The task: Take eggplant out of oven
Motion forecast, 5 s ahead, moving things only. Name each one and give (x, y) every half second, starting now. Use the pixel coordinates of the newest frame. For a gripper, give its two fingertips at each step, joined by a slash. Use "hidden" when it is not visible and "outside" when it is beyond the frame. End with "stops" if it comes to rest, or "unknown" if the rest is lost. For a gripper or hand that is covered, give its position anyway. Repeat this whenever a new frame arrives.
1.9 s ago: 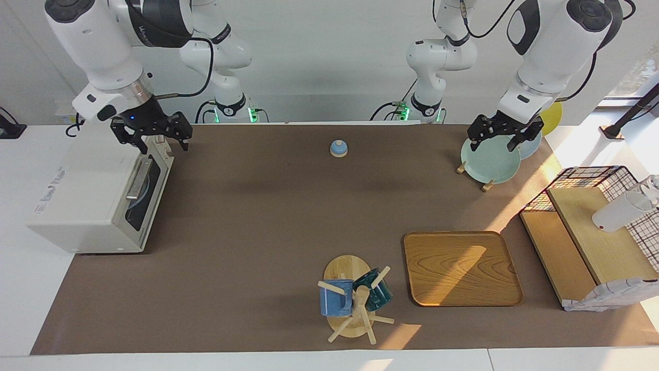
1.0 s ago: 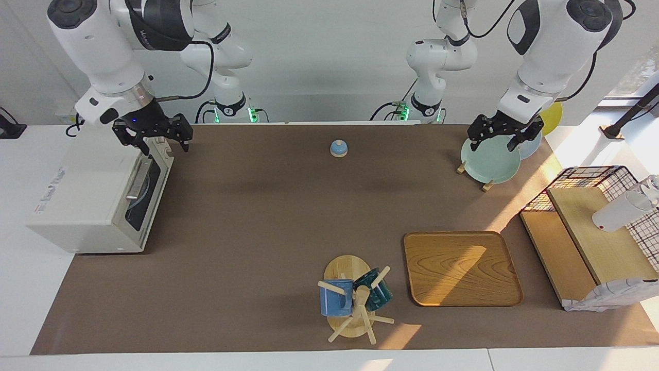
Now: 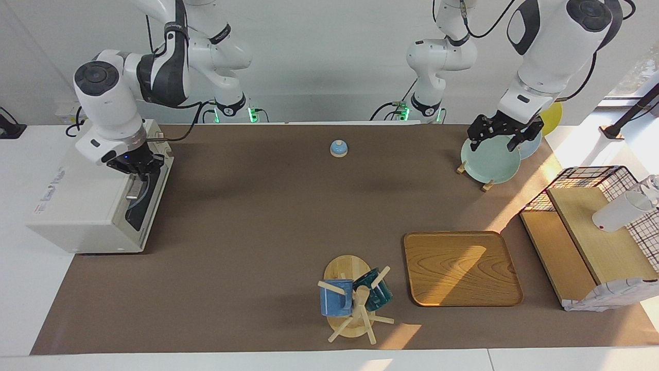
oven door with glass window: (145, 193) (152, 194) (173, 202) (179, 208) stops
light blue plate: (141, 189) (141, 189) (141, 189) (144, 190) (147, 190) (147, 190) (147, 190) (148, 191) (184, 194) (234, 198) (302, 205)
dark purple eggplant: hidden hidden (134, 189) (140, 190) (143, 190) (143, 190) (143, 190) (146, 191) (184, 192) (234, 195) (294, 206)
robot's right gripper: (144, 178)/(144, 178) (153, 181)/(153, 181) (195, 205)/(195, 205) (207, 217)/(207, 217) (223, 216)/(223, 216) (188, 196)/(205, 196) (171, 191)/(193, 192) (173, 190)/(180, 190) (196, 191)/(197, 191) (258, 189)/(259, 189) (331, 202)/(332, 202)

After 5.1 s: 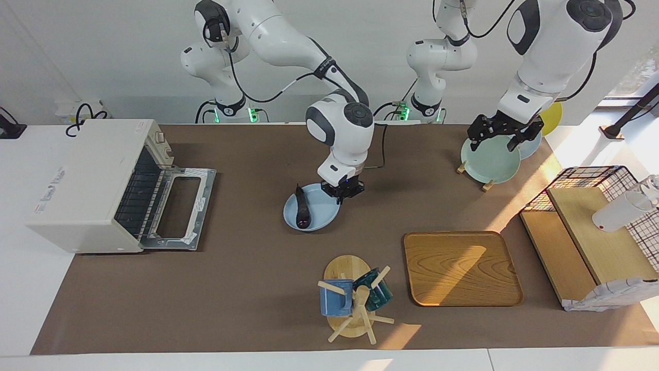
oven door with glass window: (179, 208) (179, 208) (179, 208) (179, 208) (179, 208) (179, 208) (176, 204) (155, 194) (145, 193) stops
light blue plate: (312, 207) (325, 211) (332, 212) stops
dark purple eggplant: (302, 208) (320, 210) (327, 211) (322, 210) (321, 210) (321, 210) (321, 210) (321, 210) (321, 210) (323, 210) (337, 213)
robot's left gripper: (475, 148)/(509, 148) (475, 148)/(510, 148) (476, 148)/(510, 148) (468, 150)/(503, 151) (410, 169)/(442, 175) (347, 196)/(375, 205) (321, 205)/(347, 214) (311, 202)/(336, 211) (312, 206)/(333, 213) (319, 210)/(328, 213) (336, 211)/(345, 214)
robot's right gripper: (336, 203)/(337, 203) (355, 204)/(355, 204) (347, 207)/(358, 207) (267, 209)/(267, 209) (215, 212)/(215, 212) (208, 212)/(208, 212) (203, 207)/(203, 207) (163, 186)/(163, 186) (144, 172)/(145, 172) (158, 153)/(166, 153) (142, 154)/(177, 153)

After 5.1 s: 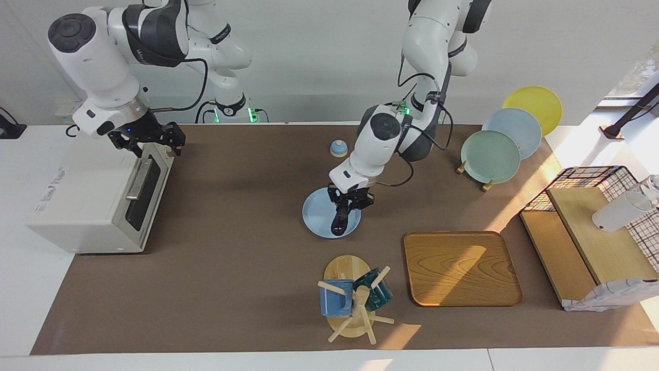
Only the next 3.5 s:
dark purple eggplant: (341, 213) (394, 225) (450, 246) (459, 256) stops
robot's left gripper: (343, 211)/(352, 213) (395, 224)/(405, 225) (444, 241)/(453, 241) (454, 253)/(464, 253) (457, 256)/(467, 256) (463, 246)/(493, 246) (488, 180)/(521, 179) (476, 146)/(509, 145)

